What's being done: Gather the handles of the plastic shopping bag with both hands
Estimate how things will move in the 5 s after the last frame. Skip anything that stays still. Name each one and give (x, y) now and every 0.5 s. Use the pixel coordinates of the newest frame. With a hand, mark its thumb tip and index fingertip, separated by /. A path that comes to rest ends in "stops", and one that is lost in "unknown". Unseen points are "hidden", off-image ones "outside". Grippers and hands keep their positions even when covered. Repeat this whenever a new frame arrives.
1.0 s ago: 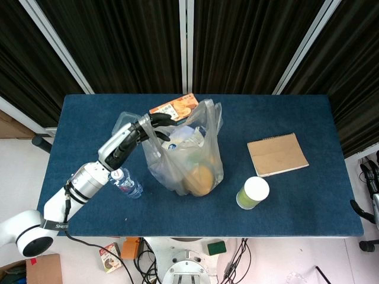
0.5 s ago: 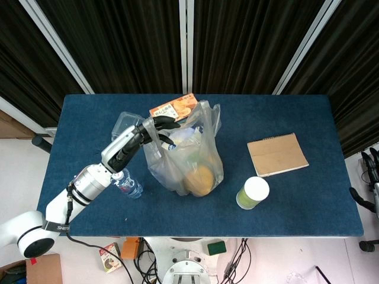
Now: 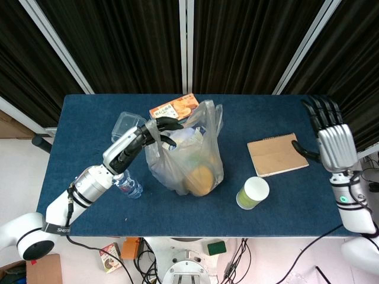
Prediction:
left robot hand: (143, 137)/(184, 127) (145, 138)/(185, 128) (144, 137)/(185, 129) (143, 135)/(183, 128) (148, 133)/(187, 128) (150, 125)/(187, 121) (164, 128)/(197, 120) (184, 126)/(209, 117) (193, 120)/(216, 114) (194, 116)/(217, 113) (197, 119)/(218, 119)
right robot hand: (293, 141)/(303, 101) (240, 121)/(242, 71) (204, 113)/(203, 55) (179, 109)/(184, 52) (184, 103)/(188, 38) (181, 102)/(186, 35) (175, 103)/(176, 36) (172, 101)/(172, 33) (175, 97)/(176, 27) (175, 96)/(176, 28) (175, 93)/(177, 25)

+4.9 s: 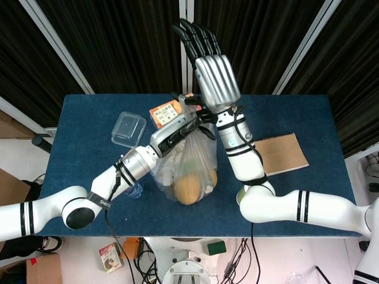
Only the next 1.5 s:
translucent plastic shopping bag with groceries: (187, 156) (187, 150) (181, 145) (184, 147)
left robot hand: (200, 121)/(220, 120) (184, 112)/(211, 118) (169, 99)/(197, 114) (162, 90)/(191, 112)
right robot hand: (172, 93)/(173, 26) (185, 90)/(190, 24) (190, 92)/(199, 30) (194, 99)/(202, 39)

